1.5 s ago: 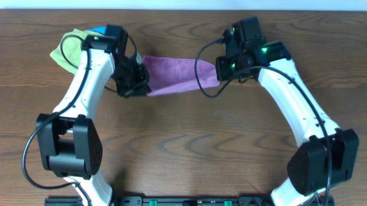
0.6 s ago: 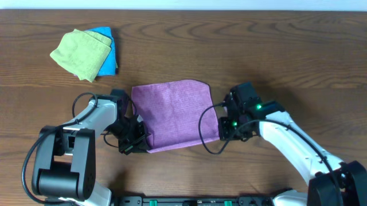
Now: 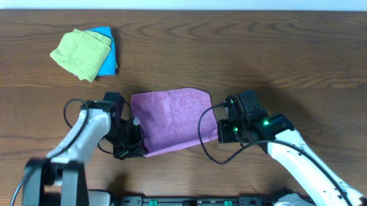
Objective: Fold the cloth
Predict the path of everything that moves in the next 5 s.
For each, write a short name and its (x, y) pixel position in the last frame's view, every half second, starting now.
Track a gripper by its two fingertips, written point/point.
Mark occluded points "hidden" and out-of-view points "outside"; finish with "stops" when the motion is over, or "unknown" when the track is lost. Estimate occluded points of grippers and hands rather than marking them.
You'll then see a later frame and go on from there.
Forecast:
purple cloth: (174, 120) (173, 115) (171, 111) (171, 107) (171, 105) (170, 103) (167, 102) stops
robot's left gripper: (147, 154)/(147, 154) (144, 142)/(145, 142) (139, 121)/(139, 120) (136, 108)/(137, 107) (138, 104)/(139, 103) (138, 93)/(138, 92) (124, 96)/(131, 91) (116, 100)/(133, 90) (129, 93)/(130, 92) (137, 96)/(138, 96) (138, 99)/(139, 99)
robot's right gripper: (219, 131)/(219, 131) (214, 112)/(214, 112) (208, 95)/(208, 95) (206, 90)/(206, 90) (209, 93)/(209, 93) (210, 86)/(210, 86) (222, 88)/(230, 89) (227, 90)/(237, 91) (219, 98)/(229, 100) (205, 103)/(219, 109) (201, 103)/(214, 111)

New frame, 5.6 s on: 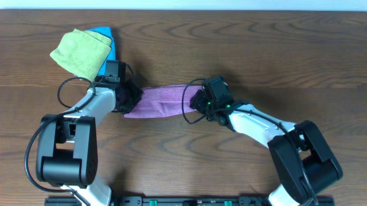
purple cloth: (165, 101) (168, 100) (168, 98) (164, 101) (158, 104) (155, 105) (152, 105) stops
robot's left gripper: (139, 99)/(139, 99) (142, 102)/(142, 102) (147, 103)/(147, 103) (148, 103)/(148, 103) (143, 97)/(144, 96) (120, 93)/(120, 93) (102, 97)/(102, 97) stops
robot's right gripper: (191, 100)/(203, 108) (198, 97)/(198, 97) (198, 82)/(198, 82) (177, 92)/(177, 92) (161, 93)/(161, 93) (158, 96)/(158, 96) (144, 103)/(144, 103) (140, 110)/(140, 110) (137, 113)/(137, 113) (122, 110)/(136, 101) (121, 102)/(136, 92)

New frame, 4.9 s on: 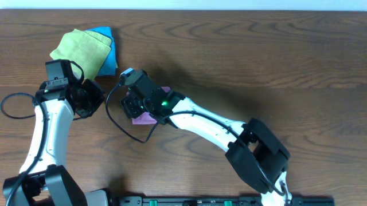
robot's left gripper: (103, 97)/(104, 97) (104, 97)/(105, 97) (105, 97)/(106, 96) (105, 97)/(106, 96) (105, 97)/(106, 96) (99, 98)/(109, 84) (106, 106)/(117, 90) (122, 124)/(131, 109) (131, 139)/(137, 119) (133, 135)/(141, 115) (139, 122)/(146, 103)
robot's right gripper: (120, 104)/(134, 94) (131, 107)/(145, 99) (130, 106)/(143, 98) (126, 101)/(138, 94) (125, 102)/(139, 94) (136, 94)/(162, 80) (209, 113)/(238, 99) (239, 143)/(268, 134) stops

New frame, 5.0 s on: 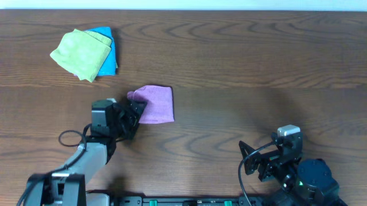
purple cloth: (151, 105) (154, 104) (157, 103) (121, 57) (104, 37) (98, 35) (93, 34) (90, 35) (89, 36) stops
robot's left gripper: (139, 122)/(146, 103) (148, 113)/(150, 110) (150, 103)/(151, 103) (117, 49)/(117, 49) (98, 28)/(99, 27) (82, 27)/(82, 27) (86, 36)/(86, 36) (84, 45)/(88, 39) (73, 55)/(81, 41) (71, 57)/(83, 40) (64, 64)/(82, 44)

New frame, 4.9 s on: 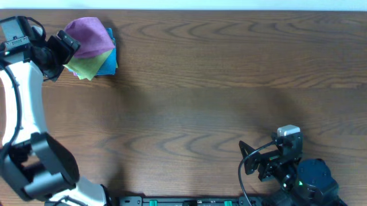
robot's left gripper: (64, 65)/(80, 43) (66, 74)/(87, 53) (87, 74)/(115, 65) (90, 125)/(118, 120) (93, 143)/(121, 141) (90, 145)/(118, 142) stops
robot's right gripper: (240, 142)/(270, 134) (240, 142)/(270, 134) (240, 142)/(270, 134) (240, 142)/(270, 134) (240, 142)/(270, 134) (240, 142)/(270, 134) (240, 142)/(270, 134) (253, 134)/(283, 131) (256, 139)/(286, 136) stops

